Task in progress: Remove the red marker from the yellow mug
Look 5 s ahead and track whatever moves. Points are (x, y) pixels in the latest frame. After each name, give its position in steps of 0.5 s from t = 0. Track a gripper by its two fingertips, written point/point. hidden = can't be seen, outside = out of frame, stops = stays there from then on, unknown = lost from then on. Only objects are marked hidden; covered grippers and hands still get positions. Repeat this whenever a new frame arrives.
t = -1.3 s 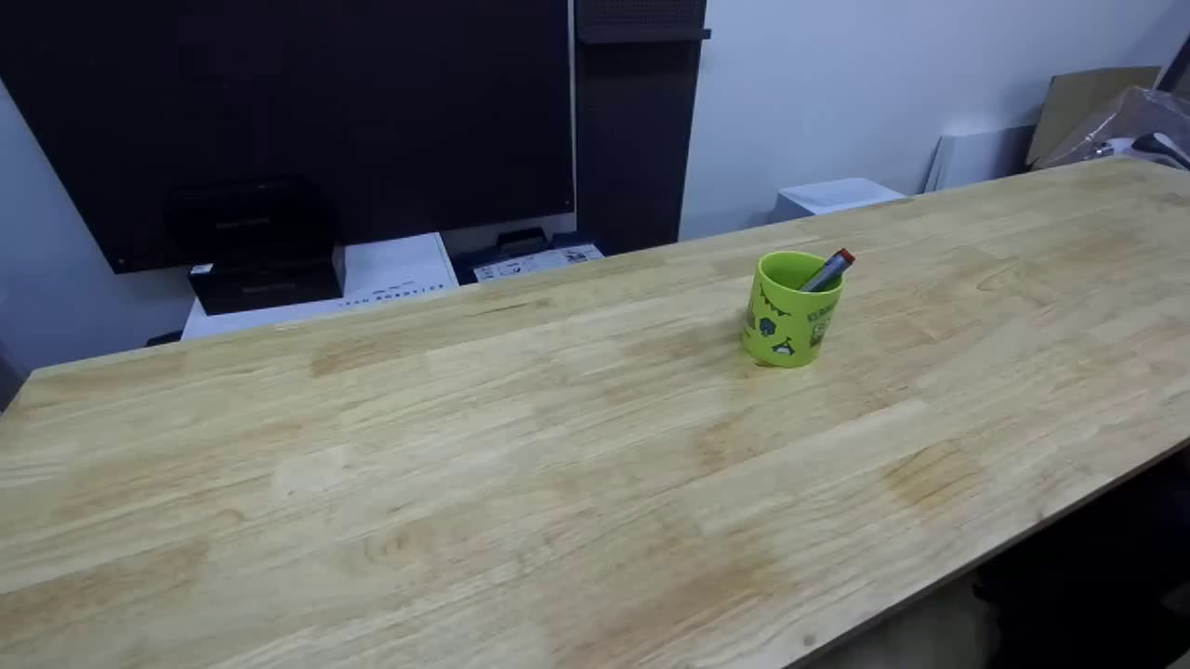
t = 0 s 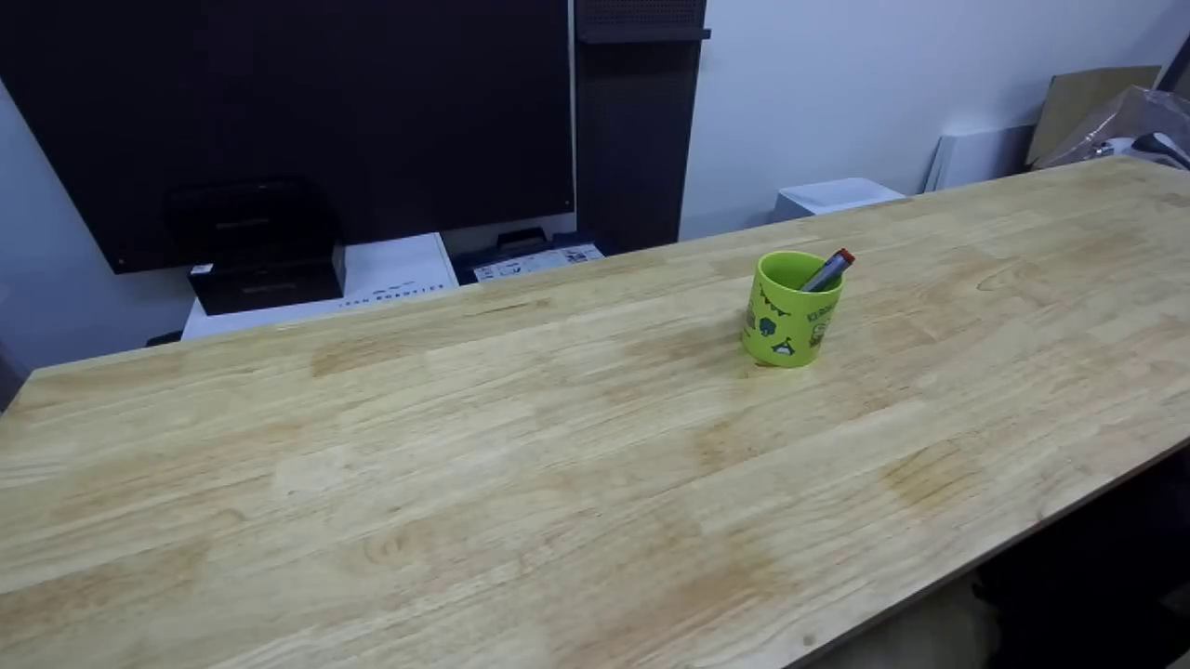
red marker: (807, 292) (807, 292) (807, 292) (807, 292) (807, 292) (807, 292) (807, 292) (805, 293) (800, 295) (804, 252) (843, 134)
gripper: outside (1087, 23)/(1011, 49) (1052, 66)/(983, 91) (1012, 148)/(963, 182) (925, 213)/(889, 251) (874, 221)/(837, 257) (869, 233)/(833, 270) (849, 260)/(829, 282) (842, 262)/(831, 274) (830, 220)/(822, 230) (864, 90)/(855, 102)

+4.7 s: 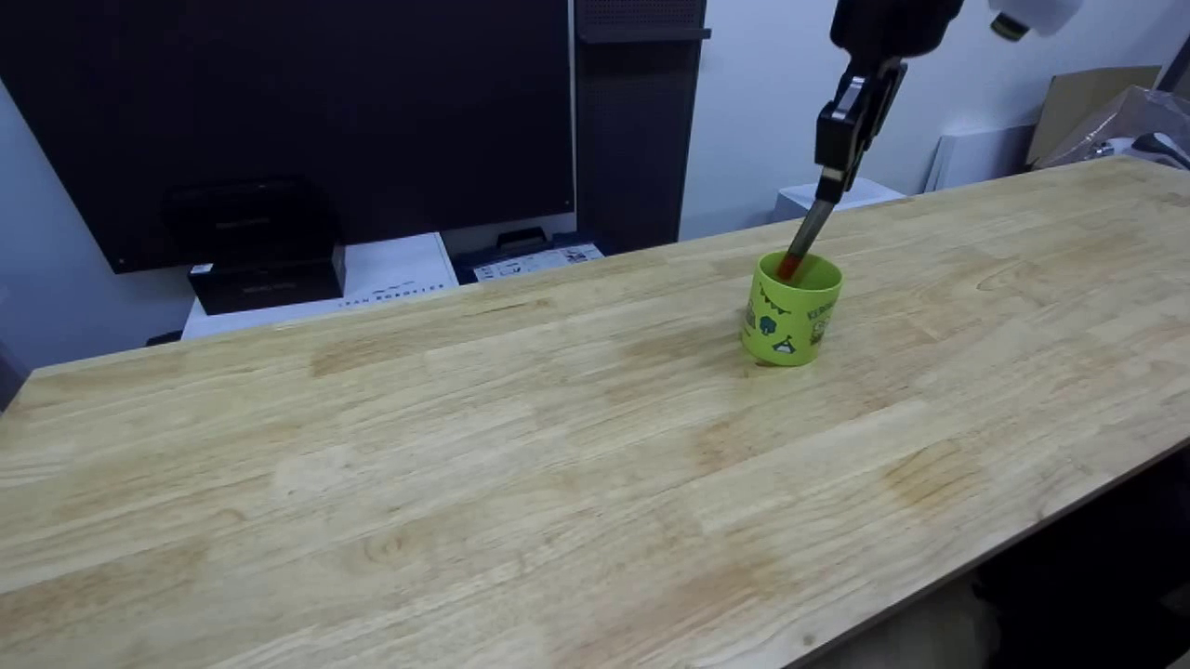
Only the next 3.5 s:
red marker: (807, 230) (861, 86) (928, 107) (929, 209) (887, 238) (857, 258) (865, 294) (883, 353)
gripper: (835, 186)/(827, 196) (892, 30)/(882, 45) (979, 55)/(966, 73) (946, 194)/(936, 207) (904, 228)/(897, 239) (894, 238)/(888, 249) (905, 253)/(900, 262) (923, 296)/(908, 323)

